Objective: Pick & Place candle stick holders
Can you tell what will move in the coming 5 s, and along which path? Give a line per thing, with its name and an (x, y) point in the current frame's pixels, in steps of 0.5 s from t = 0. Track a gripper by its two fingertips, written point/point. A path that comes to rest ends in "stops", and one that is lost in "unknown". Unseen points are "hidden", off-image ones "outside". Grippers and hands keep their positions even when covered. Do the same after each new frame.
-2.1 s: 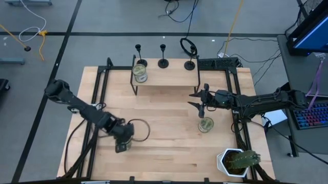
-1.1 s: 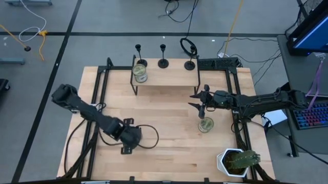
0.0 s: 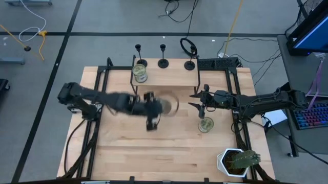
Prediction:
glass candle jar: (163, 107) (159, 68) (167, 68) (165, 74) stops
glass candle jar: (206, 125) (206, 125) (206, 125) (206, 125) (206, 125) (206, 125) (206, 125) (206, 125) (204, 120) (197, 102) (189, 84)
robot's left gripper: (162, 112)/(162, 112) (160, 72)/(160, 73) (166, 70)/(166, 70) (166, 77)/(166, 78) (166, 76)/(167, 77) (168, 73)/(169, 74) (161, 65)/(162, 66) (156, 68)/(157, 70) (159, 74)/(159, 75) (158, 77)/(158, 78) (154, 75)/(154, 76)
robot's right gripper: (188, 102)/(190, 96) (188, 102)/(190, 96) (188, 100)/(189, 95) (188, 101)/(189, 95) (188, 101)/(189, 95) (188, 102)/(189, 96) (191, 120)/(189, 115) (201, 130)/(201, 125) (203, 128)/(204, 124) (202, 126)/(202, 126) (188, 97)/(188, 97)

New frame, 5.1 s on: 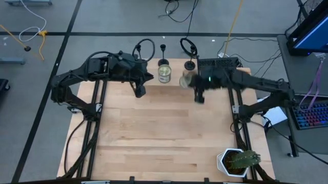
glass candle jar: (188, 80) (189, 77) (190, 74) stops
robot's left gripper: (153, 75)/(153, 77) (150, 76)/(150, 77) (150, 75)/(150, 77) (145, 76)/(145, 78) (126, 79)/(127, 81) (120, 86)/(121, 87) (121, 90)/(121, 91) (126, 93)/(126, 94) stops
robot's right gripper: (189, 87)/(189, 87) (189, 78)/(189, 78) (186, 76)/(186, 74) (190, 73)/(191, 68) (201, 85)/(201, 82) (207, 93)/(207, 91) (208, 97)/(208, 95) (208, 99)/(208, 97) (208, 100)/(208, 98) (208, 95)/(208, 93) (208, 95)/(208, 93)

